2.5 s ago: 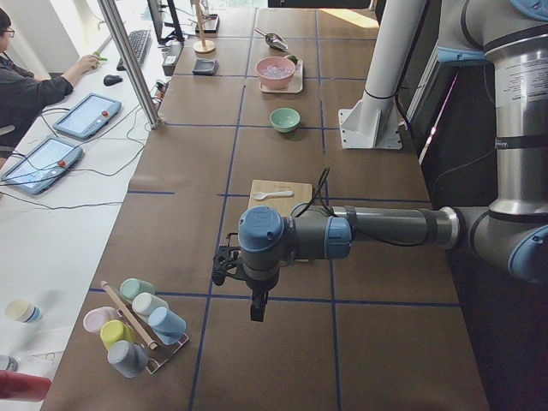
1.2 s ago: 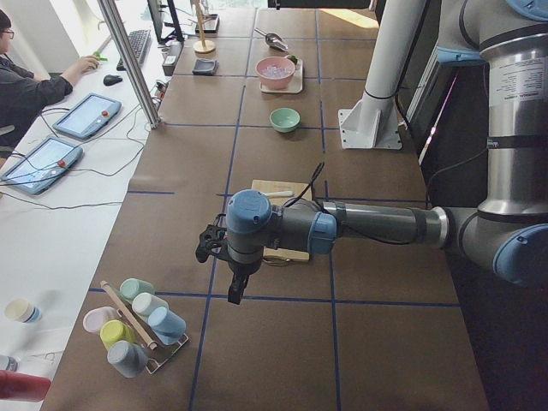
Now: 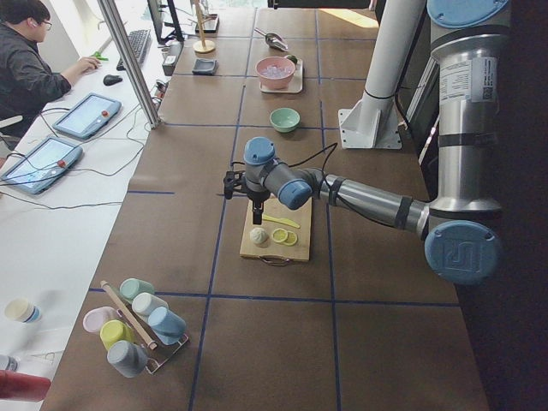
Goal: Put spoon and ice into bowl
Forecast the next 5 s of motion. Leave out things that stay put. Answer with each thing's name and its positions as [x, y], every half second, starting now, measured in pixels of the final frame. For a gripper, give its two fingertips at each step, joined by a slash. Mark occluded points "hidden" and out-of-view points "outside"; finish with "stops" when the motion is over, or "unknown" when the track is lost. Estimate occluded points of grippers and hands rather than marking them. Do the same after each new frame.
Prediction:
white spoon: [271, 195] [271, 195] [271, 195] [271, 195] [271, 195] [271, 183] [270, 169] [269, 154] [275, 139] [282, 123] [285, 118]
robot's left gripper: [258, 224]/[259, 202] [271, 201]/[271, 183] [273, 203]/[273, 185] [275, 202]/[274, 187] [276, 199]/[276, 190] [276, 195]/[276, 191] [275, 186]/[276, 182] [274, 156]/[276, 153] [285, 129]/[288, 127] [285, 120]/[288, 118] [289, 123]/[294, 119]

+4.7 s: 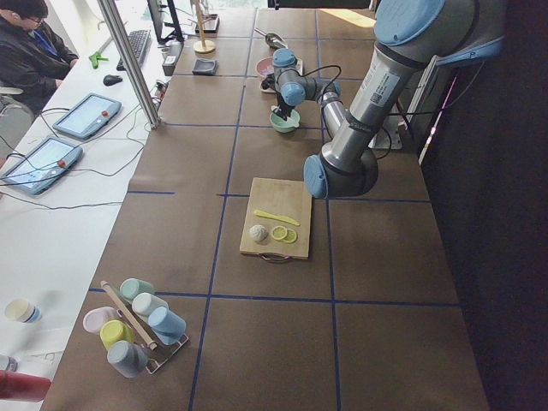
robot's left gripper: [287, 121]/[290, 119] [288, 124]/[296, 118] [275, 131]/[288, 120] [256, 157]/[267, 143] [239, 194]/[249, 175] [251, 261]/[259, 235] [267, 296]/[273, 265] [276, 298]/[281, 266] [279, 296]/[283, 265] stops
robot's right gripper: [276, 11]/[273, 5] [276, 11]/[273, 5] [277, 11]/[273, 6] [277, 11]/[274, 6] [275, 11]/[272, 5] [272, 9]/[269, 4] [269, 12]/[267, 6] [271, 26]/[268, 21] [275, 46]/[271, 38] [276, 63]/[271, 54] [277, 71]/[272, 62]

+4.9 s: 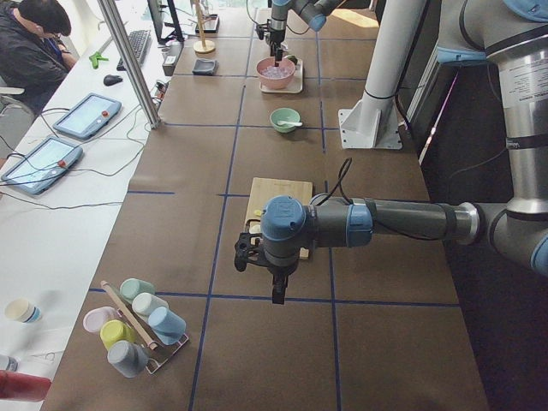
clear ice cube: [274, 71] [274, 71] [274, 71] [274, 71] [274, 71] [274, 75] [274, 90] [276, 103] [280, 114] [283, 123] [283, 124]
robot's right gripper: [277, 69]/[272, 60] [277, 73]/[273, 65] [276, 74]/[273, 67] [276, 74]/[273, 68] [275, 73]/[273, 70] [273, 74]/[272, 71] [272, 87]/[273, 84] [278, 111]/[279, 108] [284, 123]/[285, 120] [284, 125]/[286, 118] [273, 112]/[278, 100]

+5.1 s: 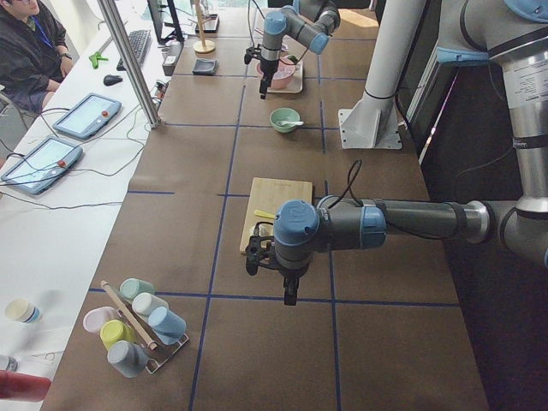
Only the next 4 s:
robot's left gripper: [291, 298]/[293, 265] [290, 298]/[292, 266] [285, 298]/[288, 266] [268, 299]/[272, 267] [263, 300]/[268, 268] stops
robot's right gripper: [267, 104]/[272, 93] [243, 70]/[247, 60] [238, 34]/[237, 24] [253, 15]/[249, 7] [276, 8]/[273, 1] [287, 9]/[285, 2] stops

